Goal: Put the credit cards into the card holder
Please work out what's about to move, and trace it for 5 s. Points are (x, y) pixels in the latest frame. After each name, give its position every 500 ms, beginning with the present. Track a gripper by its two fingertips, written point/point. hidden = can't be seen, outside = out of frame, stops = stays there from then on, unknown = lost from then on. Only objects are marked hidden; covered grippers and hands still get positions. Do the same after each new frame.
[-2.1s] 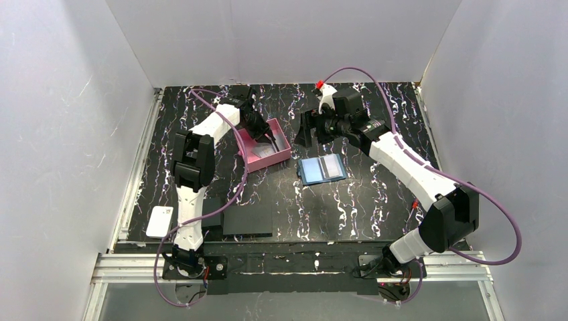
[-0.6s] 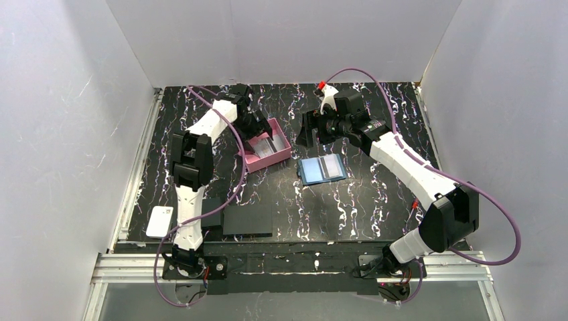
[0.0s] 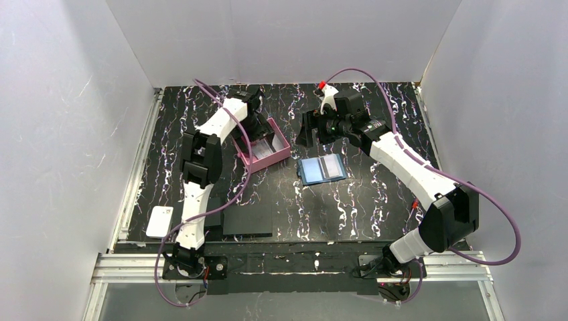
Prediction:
white credit card with black stripe: (266, 145) (266, 145) (267, 145) (271, 143) (274, 141) (277, 139) (279, 138) (279, 137) (279, 137) (278, 137) (274, 130)
robot's left gripper: (251, 156)/(270, 145) (254, 157)/(269, 148) (262, 149)/(266, 147) (270, 144)/(274, 141) (273, 143)/(278, 140) (277, 138)/(281, 134) (280, 135)/(284, 131) (281, 136)/(283, 134) (282, 135)/(284, 133) (282, 135)/(283, 135) (265, 118)/(265, 117)
robot's right gripper: (297, 141)/(315, 135) (296, 141)/(315, 136) (296, 141)/(315, 136) (296, 141)/(315, 136) (296, 141)/(315, 136) (296, 141)/(315, 136) (297, 141)/(315, 136) (298, 141)/(317, 136) (301, 134)/(320, 130) (307, 132)/(326, 129) (288, 137)/(304, 135)

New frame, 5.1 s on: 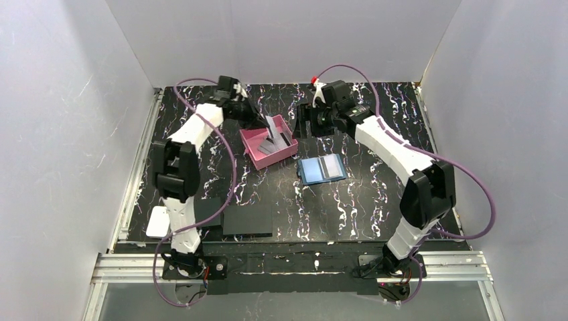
white credit card with black stripe: (273, 129) (273, 113) (270, 111) (270, 110) (270, 110) (270, 110) (270, 109) (269, 109) (269, 108) (270, 106) (267, 114)
robot's left gripper: (269, 126)/(269, 126) (269, 112)/(269, 111) (267, 111)/(267, 110) (267, 111)/(267, 110) (266, 111)/(267, 110) (266, 111)/(266, 110) (266, 109)/(266, 109) (266, 110)/(266, 109) (266, 107)/(266, 106) (266, 107)/(266, 106) (264, 125)/(264, 124)
robot's right gripper: (293, 136)/(310, 134) (275, 134)/(282, 135) (277, 122)/(279, 128) (278, 119)/(278, 121) (279, 119)/(278, 124) (279, 120)/(278, 123) (278, 121)/(278, 123) (276, 117)/(276, 117) (276, 118)/(276, 119) (275, 116)/(275, 116) (274, 130)/(274, 130)

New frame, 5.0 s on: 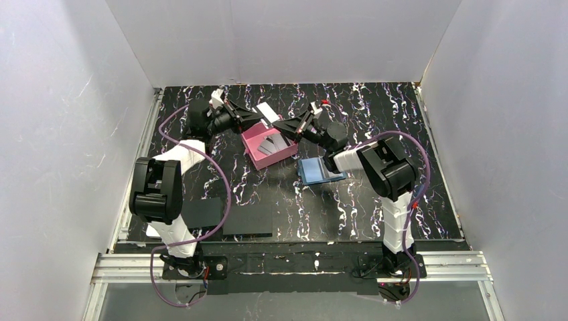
white credit card with black stripe: (267, 114) (271, 136) (278, 130) (290, 128) (303, 128) (309, 132) (312, 137) (314, 142) (315, 145) (316, 148) (317, 152)
robot's left gripper: (264, 116)/(264, 115) (265, 142)/(266, 136) (262, 151)/(266, 139) (277, 146)/(283, 134) (301, 142)/(306, 134) (307, 140)/(307, 140) (310, 144)/(310, 143) (307, 158)/(312, 153) (310, 173)/(312, 172) (307, 178)/(308, 178) (306, 179)/(307, 178)
robot's right gripper: (274, 122)/(274, 122) (278, 141)/(278, 141) (281, 133)/(281, 133) (306, 133)/(306, 133) (311, 140)/(311, 140) (318, 141)/(321, 145) (319, 146)/(320, 148) (332, 144)/(332, 144) (332, 167)/(332, 167) (332, 172)/(332, 172) (328, 169)/(328, 169)

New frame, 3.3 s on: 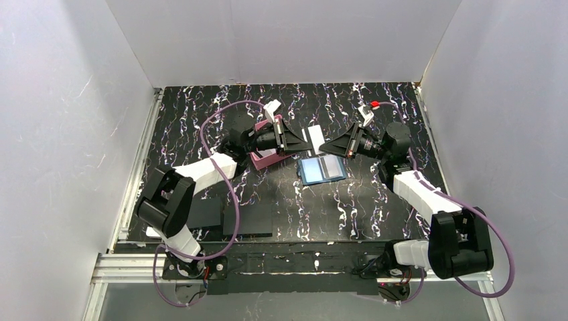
white credit card with black stripe: (313, 140) (314, 143) (315, 147) (317, 150) (318, 154) (319, 157) (320, 160) (321, 164) stops
robot's left gripper: (312, 147)/(312, 146) (302, 166)/(308, 162) (311, 176)/(312, 176) (306, 178)/(307, 178) stops
robot's right gripper: (320, 146)/(320, 146) (334, 150)/(334, 150) (333, 169)/(333, 169) (331, 172)/(331, 172) (326, 170)/(326, 170) (326, 167)/(331, 168) (329, 163)/(335, 163) (326, 163)/(328, 163) (324, 163)/(325, 163) (325, 165)/(333, 166) (329, 179)/(333, 181)

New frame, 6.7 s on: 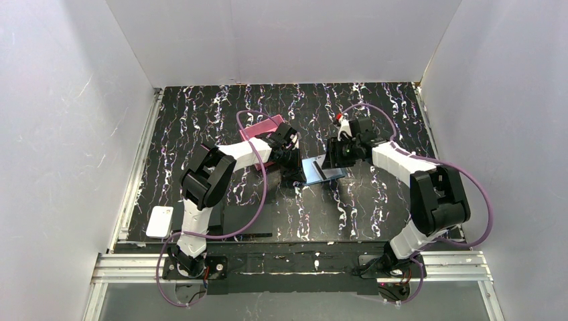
white credit card with black stripe: (325, 166) (325, 165) (323, 164) (315, 159) (314, 158) (314, 158) (314, 158) (314, 160) (315, 162) (318, 162) (319, 162)
robot's right gripper: (322, 167)/(331, 166) (326, 185)/(326, 185) (320, 178)/(320, 178) (324, 168)/(328, 168) (316, 158)/(321, 158) (316, 157)/(322, 157) (316, 155)/(323, 155) (315, 158)/(320, 157) (315, 159)/(324, 159) (318, 166)/(330, 165) (327, 168)/(334, 172)

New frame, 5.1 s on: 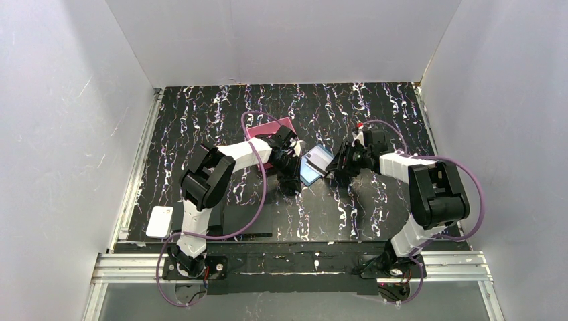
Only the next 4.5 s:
white credit card with black stripe: (319, 162) (320, 163) (322, 166) (330, 169) (331, 128) (319, 120) (323, 122) (326, 127) (331, 139) (318, 159)
robot's left gripper: (300, 191)/(301, 191) (300, 190)/(301, 190) (307, 179)/(309, 179) (314, 163)/(320, 161) (306, 141)/(314, 130) (320, 123)/(320, 122) (326, 127)/(326, 126) (323, 137)/(325, 133) (306, 168)/(307, 168) (298, 174)/(299, 174)
robot's right gripper: (327, 168)/(335, 172) (326, 166)/(328, 167) (329, 168)/(329, 168) (338, 168)/(338, 168) (340, 130)/(340, 130) (329, 126)/(329, 127) (328, 125)/(328, 126) (334, 127)/(334, 127) (331, 150)/(331, 150) (320, 163)/(320, 163)

